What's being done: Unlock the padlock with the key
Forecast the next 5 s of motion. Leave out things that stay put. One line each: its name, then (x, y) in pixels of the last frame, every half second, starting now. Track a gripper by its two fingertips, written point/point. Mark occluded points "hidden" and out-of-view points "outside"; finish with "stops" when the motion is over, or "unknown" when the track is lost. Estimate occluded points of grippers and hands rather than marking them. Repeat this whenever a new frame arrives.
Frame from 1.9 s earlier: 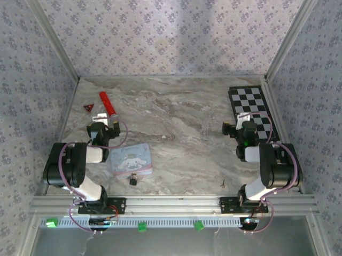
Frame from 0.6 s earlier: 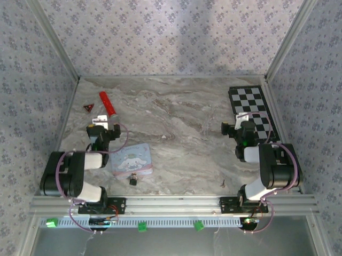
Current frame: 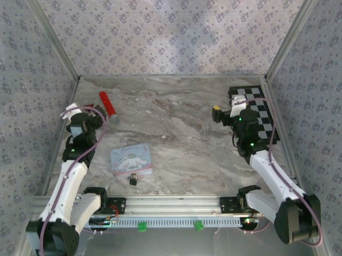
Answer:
robot's left gripper: (78, 120)/(95, 108) (100, 133)/(116, 125) (120, 140)/(138, 140) stops
robot's right gripper: (217, 107)/(237, 104) (224, 119)/(241, 127) (205, 148)/(223, 150) (204, 171)/(219, 170) (213, 182)/(224, 182) (215, 184)/(224, 185) (215, 185)/(224, 187) (219, 184)/(227, 187) (222, 186)/(228, 188) (221, 186)/(225, 187) (223, 182)/(223, 182)

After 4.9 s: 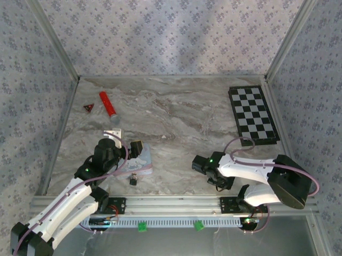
robot's left gripper: (122, 140)/(139, 141) (124, 141)/(141, 141) (140, 130)/(153, 131) (157, 132)/(165, 136) (165, 132)/(169, 134) (167, 133)/(170, 136) (167, 134)/(170, 137) (167, 134)/(170, 136) (167, 134)/(169, 135) stops
robot's right gripper: (224, 184)/(224, 184) (202, 161)/(202, 161) (179, 144)/(179, 144) (170, 138)/(170, 138) stops

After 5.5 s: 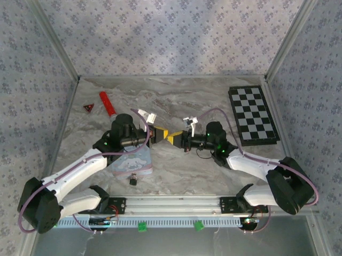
small metal key: (166, 137) (163, 127) (166, 124) (168, 124) (166, 123) (167, 122) (169, 121) (168, 121) stops
robot's left gripper: (167, 131)/(167, 131) (161, 122)/(162, 122) (165, 120)/(165, 120) (168, 118)/(168, 118) (169, 118)/(169, 118) (169, 118)/(169, 117) (168, 117)/(169, 117) (168, 117)/(168, 117) stops
robot's right gripper: (169, 138)/(169, 137) (173, 135)/(176, 133) (173, 126)/(177, 125) (169, 122)/(172, 123) (168, 123)/(169, 123) (169, 122)/(170, 123) (170, 121)/(171, 121) (169, 121)/(169, 121) stops

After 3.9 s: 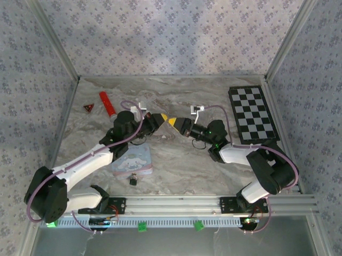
small metal key: (168, 121) (167, 121) (166, 121) (172, 124) (179, 128) (184, 133) (185, 134) (186, 134) (188, 135) stops
small dark padlock: (133, 180) (133, 180) (133, 180) (133, 180) (133, 180) (133, 180) (135, 179) (149, 167) (165, 149) (167, 143) (167, 143)
light blue cartoon tin box: (131, 161) (131, 161) (131, 161) (131, 161) (131, 161) (131, 161) (134, 159) (147, 148) (162, 132) (163, 127) (163, 127)
robot's left gripper: (166, 117)/(166, 117) (166, 117)/(166, 117) (166, 117)/(166, 117) (160, 120)/(164, 116) (132, 127)/(143, 121) (105, 160)/(124, 151) (112, 170)/(131, 162) (128, 156)/(145, 149) (143, 136)/(160, 132) (142, 130)/(159, 128) (154, 145)/(168, 146)
robot's right gripper: (169, 120)/(170, 121) (168, 120)/(169, 121) (168, 121)/(168, 121) (169, 122)/(169, 122) (179, 126)/(180, 126) (187, 135)/(187, 135) (187, 136)/(187, 136) (188, 136)/(188, 136) (190, 136)/(190, 136) stops

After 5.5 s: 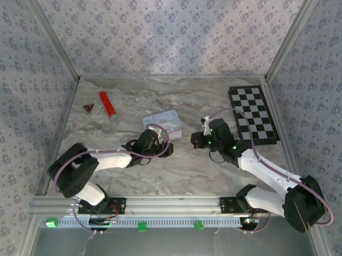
small metal key: (189, 135) (189, 137) (189, 137) (189, 137) (189, 137) (189, 137) (189, 138) (188, 140) (184, 145) (182, 145) (181, 144)
light blue cartoon tin box: (163, 127) (163, 127) (163, 126) (163, 125) (164, 123) (164, 123) (164, 123) (164, 122) (164, 122) stops
robot's left gripper: (161, 146)/(172, 147) (161, 145)/(171, 146) (162, 143)/(170, 143) (163, 141)/(170, 141) (166, 139)/(170, 138) (166, 138)/(170, 138) (167, 138)/(170, 137) (168, 137)/(170, 137) (169, 137)/(170, 136) (170, 134)/(171, 134) (171, 134)/(172, 133)
robot's right gripper: (191, 137)/(191, 137) (191, 138)/(191, 138) (191, 138)/(191, 138) (191, 138)/(191, 138) (191, 139)/(191, 139) (191, 139)/(191, 139) (191, 139)/(191, 139) (189, 141)/(189, 141) (185, 147)/(185, 147) (183, 146)/(183, 146) (183, 144)/(183, 144)

